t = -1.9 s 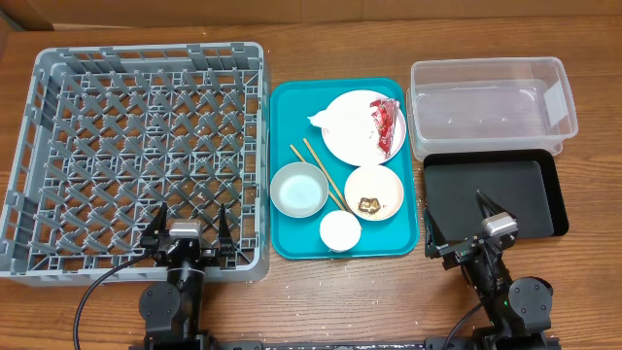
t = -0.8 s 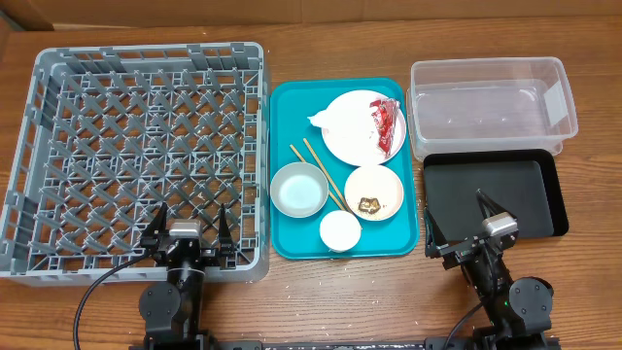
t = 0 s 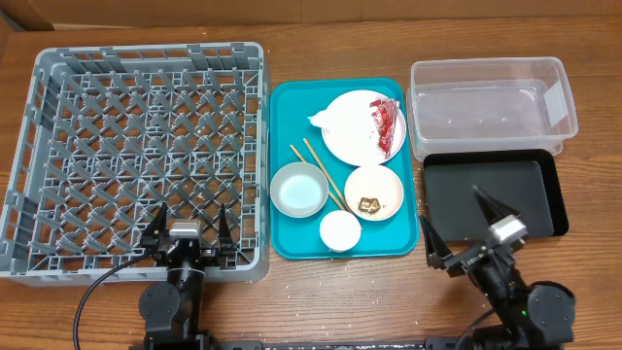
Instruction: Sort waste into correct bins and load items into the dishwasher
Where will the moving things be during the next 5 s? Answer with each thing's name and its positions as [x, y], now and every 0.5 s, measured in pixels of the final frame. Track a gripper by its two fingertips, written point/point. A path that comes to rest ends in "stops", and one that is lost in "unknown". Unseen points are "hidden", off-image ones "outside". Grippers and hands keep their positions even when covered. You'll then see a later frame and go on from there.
crumpled white napkin: [349, 132] [349, 132] [349, 132] [349, 132] [349, 132] [349, 132] [351, 135] [359, 137] [391, 88] [465, 82] [453, 109]
robot's right gripper: [422, 215]/[472, 188] [413, 184]/[461, 155] [394, 112]/[439, 94] [341, 118]/[384, 103] [328, 111]/[371, 102] [347, 116]/[389, 111] [350, 126]/[391, 122] [362, 132]/[363, 132] [367, 93]/[368, 93] [471, 72]/[482, 78] [433, 66]/[467, 81]

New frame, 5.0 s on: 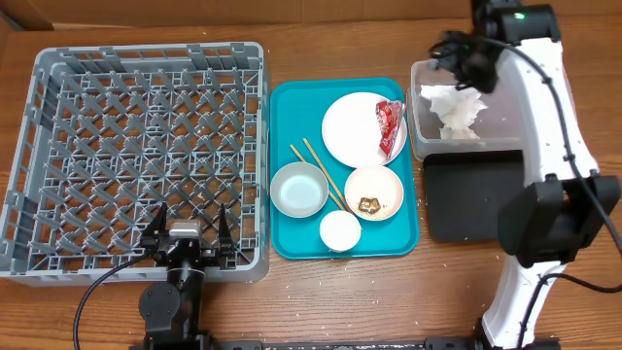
red wrapper: [390, 126] [390, 126] [390, 126] [390, 127] [389, 128] hidden [477, 125] [483, 126] hidden hidden [483, 126]
robot's right gripper: [433, 66]/[467, 81] [362, 106]/[401, 105] [369, 129]/[403, 131] [372, 140]/[399, 142] [387, 143]/[387, 143] [436, 74]/[436, 74] [468, 84]/[484, 114] [436, 79]/[481, 108] [345, 151]/[390, 160] [344, 172]/[371, 176] [349, 177]/[364, 180]

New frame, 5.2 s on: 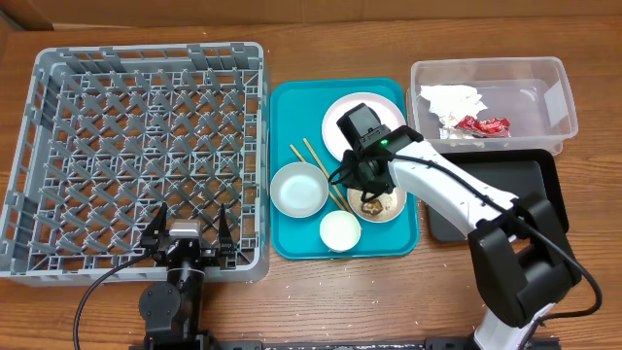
pale pink bowl: [376, 194] [383, 194] [391, 194] [421, 186] [464, 181] [471, 183] [474, 179] [477, 175] [478, 170] [479, 164] [475, 164]
brown food scrap: [372, 206] [382, 205] [392, 204] [426, 198] [469, 196] [476, 200] [486, 206] [496, 213] stops
white rice: [374, 198] [382, 198] [390, 198] [421, 192] [466, 192] [473, 198] [473, 202] stops
robot's right gripper: [352, 180]/[364, 183] [362, 193]/[363, 193] [362, 191]/[362, 191] [387, 175]/[388, 175] [439, 171]/[439, 171] [464, 176]/[464, 176] [457, 170]/[457, 170] [484, 163]/[484, 163] [498, 148]/[498, 148] [498, 148]/[498, 148] [488, 150]/[488, 150]

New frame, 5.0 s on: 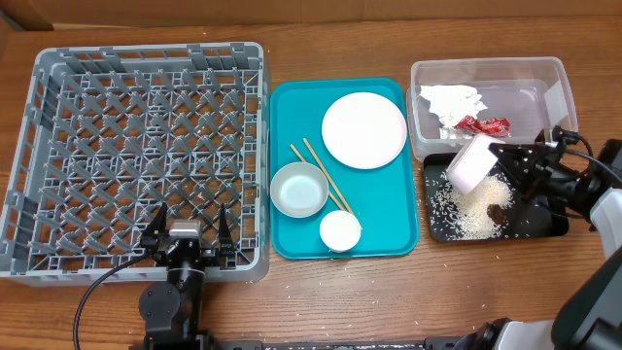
pale pink bowl: [474, 163] [481, 177] [480, 186] [486, 176] [466, 162] [474, 162] [482, 161] [473, 163] [457, 164] [451, 165] [396, 183]
robot's right gripper: [488, 149]/[488, 149] [476, 161]/[476, 161] [464, 172]/[464, 172] [470, 161]/[470, 162] [453, 150]/[453, 150] [505, 144]/[505, 144] [501, 145]/[501, 145] [493, 146]/[493, 146] [468, 148]/[468, 148] [464, 149]/[464, 149] [376, 179]/[376, 179]

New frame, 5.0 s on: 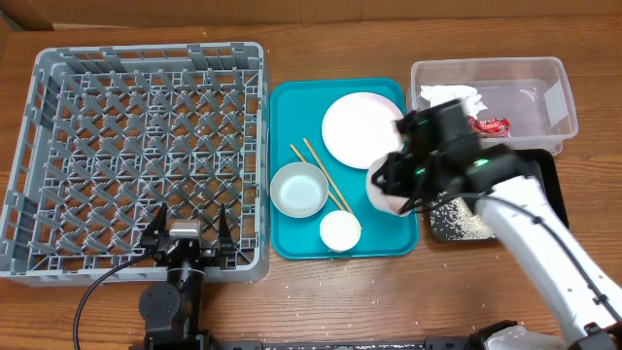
white cup: [340, 230] [340, 230] [340, 230] [342, 229] [343, 227] [345, 226] [338, 206] [331, 186] [324, 166] [313, 158] [307, 154]
robot's left gripper: [166, 206]/[220, 206] [166, 206]/[220, 206] [166, 206]/[220, 206] [166, 206]/[220, 206] [166, 206]/[220, 206] [166, 206]/[220, 206] [166, 206]/[220, 206] [177, 201]/[226, 201] [229, 217]/[208, 196] [238, 209]/[221, 194] [251, 156]/[252, 136]
robot's right gripper: [373, 181]/[374, 181] [372, 192]/[372, 192] [349, 192]/[370, 192] [345, 189]/[368, 190] [345, 222]/[367, 224] [362, 231]/[363, 231] [374, 200]/[374, 200] [357, 191]/[357, 191] [344, 170]/[344, 170] [327, 157]/[327, 157] [348, 142]/[348, 142]

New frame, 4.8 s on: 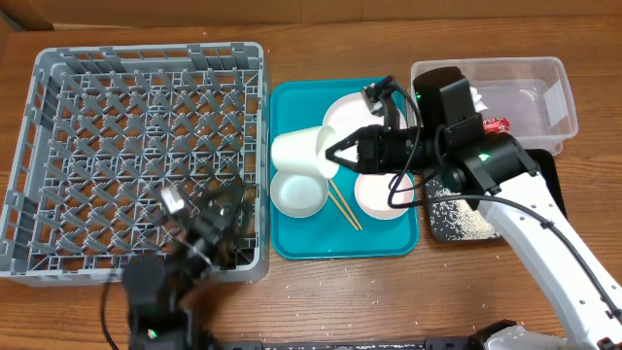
white cup: [306, 153] [308, 155] [310, 158] [310, 156] [298, 140] [286, 124] [213, 87] [182, 41] [173, 39] [194, 130] [211, 202]
robot's left gripper: [248, 197]/[241, 176] [277, 140]/[276, 117] [320, 177]/[321, 145] [315, 171]/[315, 144] [314, 166]/[314, 152] [275, 124]/[273, 122] [204, 92]/[198, 83] [173, 52]/[168, 38] [160, 57]/[162, 40] [193, 148]/[213, 133] [197, 218]/[223, 207]
robot's right gripper: [331, 154]/[331, 154] [363, 134]/[363, 134] [335, 153]/[335, 153] [332, 165]/[332, 165] [331, 164]/[335, 167] [370, 143]/[385, 158] [379, 160]/[406, 173] [381, 162]/[409, 175] stops

